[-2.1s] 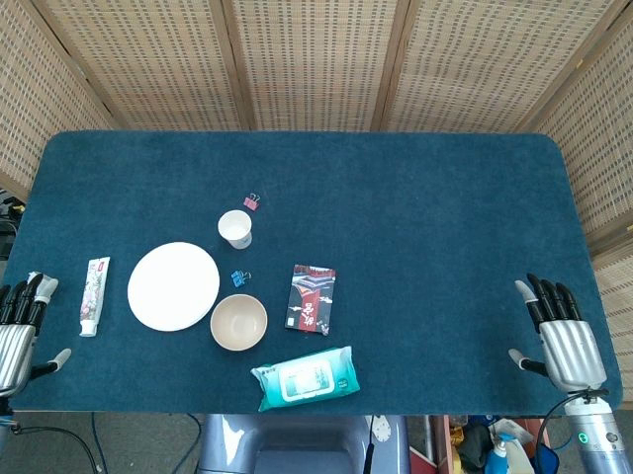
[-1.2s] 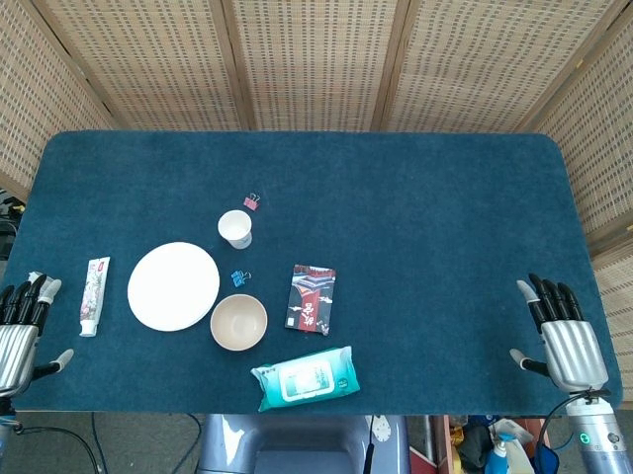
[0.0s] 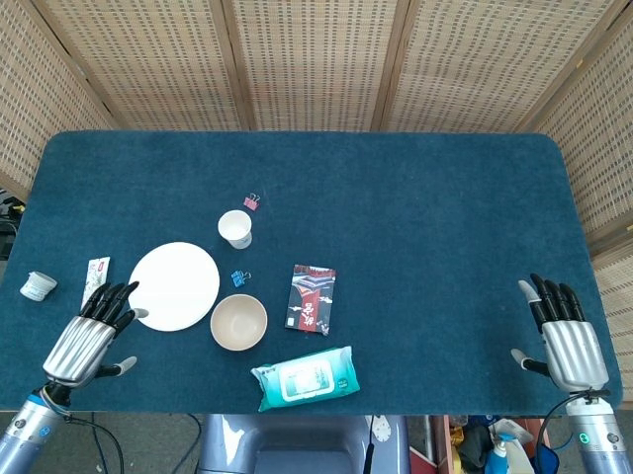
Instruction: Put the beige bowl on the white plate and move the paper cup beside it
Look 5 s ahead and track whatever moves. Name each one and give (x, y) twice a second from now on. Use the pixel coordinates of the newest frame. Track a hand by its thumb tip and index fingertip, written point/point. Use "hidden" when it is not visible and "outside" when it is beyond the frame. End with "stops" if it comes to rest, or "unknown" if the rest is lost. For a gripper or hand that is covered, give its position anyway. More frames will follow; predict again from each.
beige bowl: (238, 322) (238, 322) (238, 322) (238, 322) (238, 322) (229, 308) (208, 287) (155, 276) (158, 279) (166, 279) (167, 278)
left robot hand: (135, 359)/(146, 314) (160, 353)/(174, 315) (186, 349)/(201, 316) (204, 350)/(217, 323) (215, 345)/(223, 330) (216, 334)/(219, 328) (196, 315)/(198, 308) (147, 305)/(147, 298) (152, 307)/(153, 299) (160, 305)/(162, 296) (160, 307)/(168, 269)
right robot hand: (513, 351)/(520, 281) (515, 349)/(523, 280) (518, 348)/(529, 279) (521, 347)/(533, 277) stops

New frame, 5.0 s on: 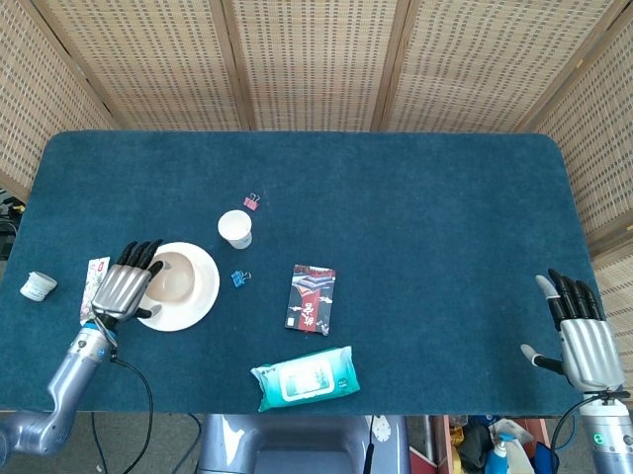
white paper cup: (235, 229) (235, 229) (235, 229) (235, 229) (235, 229) (235, 229) (235, 227) (230, 216) (182, 225) (130, 268) (145, 269)
left robot hand: (160, 307)/(168, 267) (167, 277)/(178, 240) (192, 259)/(199, 235) (215, 246)/(220, 231) (222, 242)/(226, 230) (223, 243)/(227, 233) (227, 242)/(229, 234) (224, 235)/(223, 228) (171, 248)/(171, 241) (119, 286)/(119, 279) (136, 286)/(136, 279)
right robot hand: (523, 346)/(538, 276) (523, 346)/(538, 276) (526, 344)/(545, 275) (531, 342)/(553, 272) (534, 341)/(557, 271) (536, 340)/(561, 271) (539, 340)/(564, 270) (538, 340)/(564, 271) (531, 342)/(555, 272) (525, 344)/(546, 275) (526, 344)/(547, 273)

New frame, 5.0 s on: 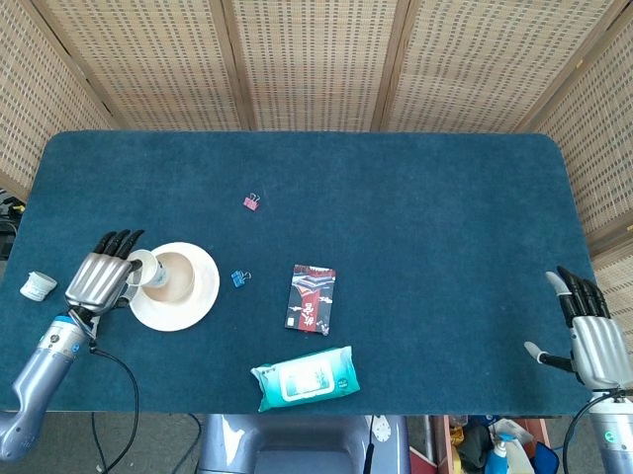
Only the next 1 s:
white paper cup: (145, 269) (154, 269) (162, 274)
left robot hand: (136, 286)/(136, 279) (145, 286)/(145, 278) (153, 291)/(159, 266)

